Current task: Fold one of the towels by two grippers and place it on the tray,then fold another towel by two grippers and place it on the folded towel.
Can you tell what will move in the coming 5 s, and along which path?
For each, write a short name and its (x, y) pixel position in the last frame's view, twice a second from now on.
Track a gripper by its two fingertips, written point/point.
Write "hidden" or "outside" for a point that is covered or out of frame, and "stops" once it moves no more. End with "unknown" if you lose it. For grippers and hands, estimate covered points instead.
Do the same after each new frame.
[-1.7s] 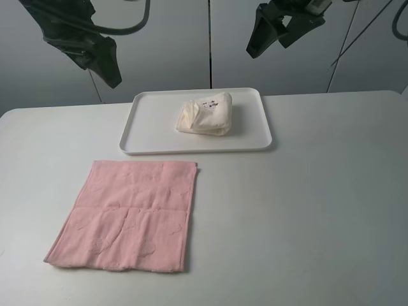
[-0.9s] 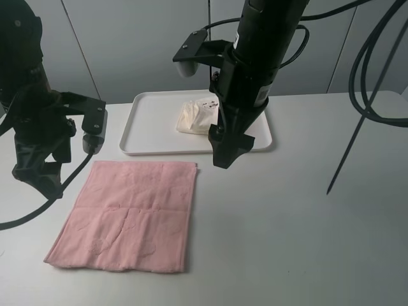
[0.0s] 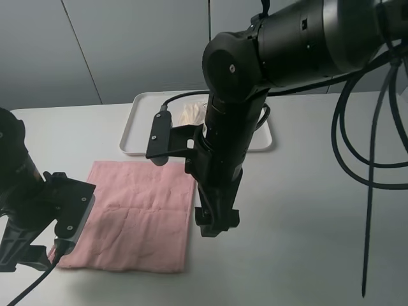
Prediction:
left gripper: (48, 269)/(61, 235) (54, 268)/(65, 236) (55, 268)/(67, 238) (53, 270)/(65, 241) (52, 272)/(64, 243) (52, 272)/(64, 243) (50, 278)/(62, 247) (47, 284)/(61, 253) (49, 285)/(62, 254) (50, 282)/(61, 257) (56, 268)/(58, 261)
right gripper: (208, 235)/(218, 207) (203, 254)/(212, 223) (195, 270)/(204, 238) (190, 283)/(198, 249) (188, 293)/(195, 258) (185, 302)/(191, 265) (185, 302)/(191, 265) (187, 301)/(193, 265) stops

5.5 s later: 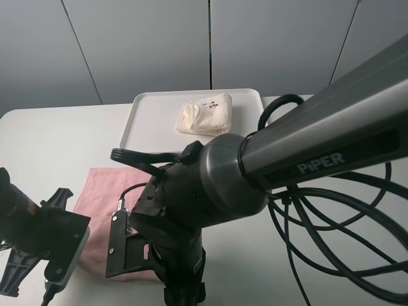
pink towel: (128, 224) (129, 226) (130, 229) (137, 224) (141, 217) (145, 209) (147, 202) stops
left gripper: (60, 265)/(61, 261) (60, 265)/(61, 261) (62, 261)/(63, 258) (70, 248)/(72, 245) (78, 234)/(78, 231) (84, 219)/(84, 215) (92, 205)/(90, 201) (102, 197)/(99, 190) (92, 190)/(79, 184) (89, 190)/(59, 190) (97, 197)/(60, 197)
right gripper: (186, 291)/(190, 272) (182, 280)/(184, 275) (182, 279)/(184, 274) (189, 258)/(192, 254) (194, 239)/(196, 236) (195, 222)/(198, 219) (197, 205)/(200, 202) (193, 214)/(214, 192) (210, 211)/(253, 177) (221, 204)/(270, 172) (217, 207)/(266, 175)

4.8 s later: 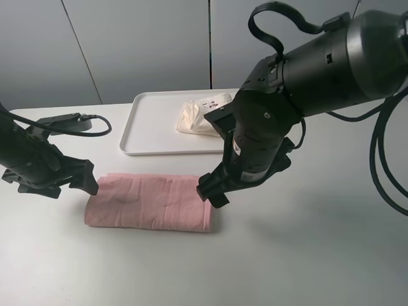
left gripper: (95, 194)/(56, 197) (98, 199)/(61, 198) (99, 200)/(61, 198) (100, 201)/(63, 200) (100, 202)/(64, 201) (100, 202)/(64, 201) (100, 202)/(64, 201) (100, 202)/(64, 200) (100, 202)/(65, 200) (99, 201)/(67, 199) (98, 200)/(69, 199)
right gripper: (218, 207)/(266, 175) (216, 209)/(263, 178) (213, 213)/(259, 182) (210, 216)/(255, 187) (197, 221)/(243, 198) (187, 211)/(234, 194) (187, 209)/(227, 196) (190, 209)/(221, 201) (191, 210)/(214, 205) (189, 211)/(206, 206) (188, 212)/(198, 207)

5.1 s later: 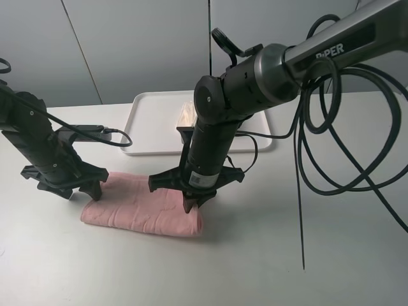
pink towel: (145, 205) (139, 205) (132, 205) (125, 202) (123, 198) (122, 198) (120, 198) stops
left gripper: (98, 200)/(69, 199) (98, 200)/(63, 197) (98, 200)/(62, 196) (98, 200)/(62, 196) (98, 200)/(62, 196) (98, 200)/(62, 196) (98, 200)/(62, 196) (97, 200)/(61, 196) (96, 201)/(60, 197) (86, 192)/(47, 188) (73, 181)/(30, 176)
right gripper: (187, 212)/(196, 207) (177, 208)/(186, 203) (162, 203)/(171, 199) (145, 192)/(154, 190) (133, 177)/(141, 177) (124, 179)/(132, 180) (119, 175)/(126, 177) (111, 175)/(121, 178) (107, 173)/(121, 178) (103, 174)/(126, 180) (98, 176)/(133, 181)

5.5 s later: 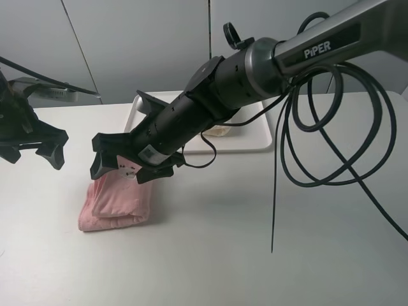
pink towel: (119, 194) (119, 194) (119, 194) (119, 194) (119, 194) (118, 195) (114, 187) (111, 174) (112, 139) (113, 94) (158, 66)
left gripper: (59, 169)/(13, 163) (60, 169)/(14, 163) (63, 170)/(18, 166) (63, 170)/(18, 165) (63, 168)/(18, 164) (63, 168)/(18, 163) (62, 166)/(17, 161) (61, 163)/(15, 158) (45, 132)/(7, 126) (21, 91)/(0, 86) (26, 92)/(0, 87)
right gripper: (94, 178)/(140, 182) (136, 180)/(181, 179) (122, 185)/(168, 181) (116, 193)/(160, 189) (123, 198)/(154, 194) (127, 201)/(150, 198) (124, 194)/(144, 190) (120, 179)/(135, 174) (120, 141)/(135, 136) (123, 98)/(138, 92) (166, 70)/(180, 65)

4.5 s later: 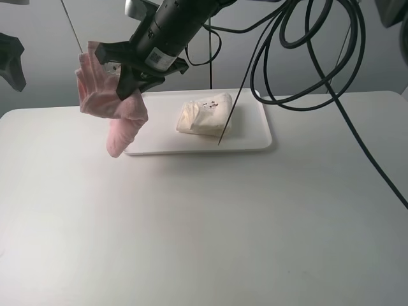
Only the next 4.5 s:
pink towel: (112, 96) (158, 66) (174, 78) (191, 91) (208, 104) stops
left gripper: (20, 91)/(0, 86) (26, 92)/(0, 87) (30, 91)/(0, 87) (34, 91)/(0, 86) (38, 90)/(0, 85) (39, 89)/(0, 85) (40, 87)/(0, 83) stops
right gripper: (121, 99)/(136, 93) (165, 69)/(179, 65) (181, 81)/(196, 77) (198, 93)/(212, 90) (214, 105)/(229, 103) (201, 106)/(232, 103) (202, 105)/(236, 98) (204, 105)/(235, 95) (200, 108)/(229, 95) (196, 110)/(223, 96)

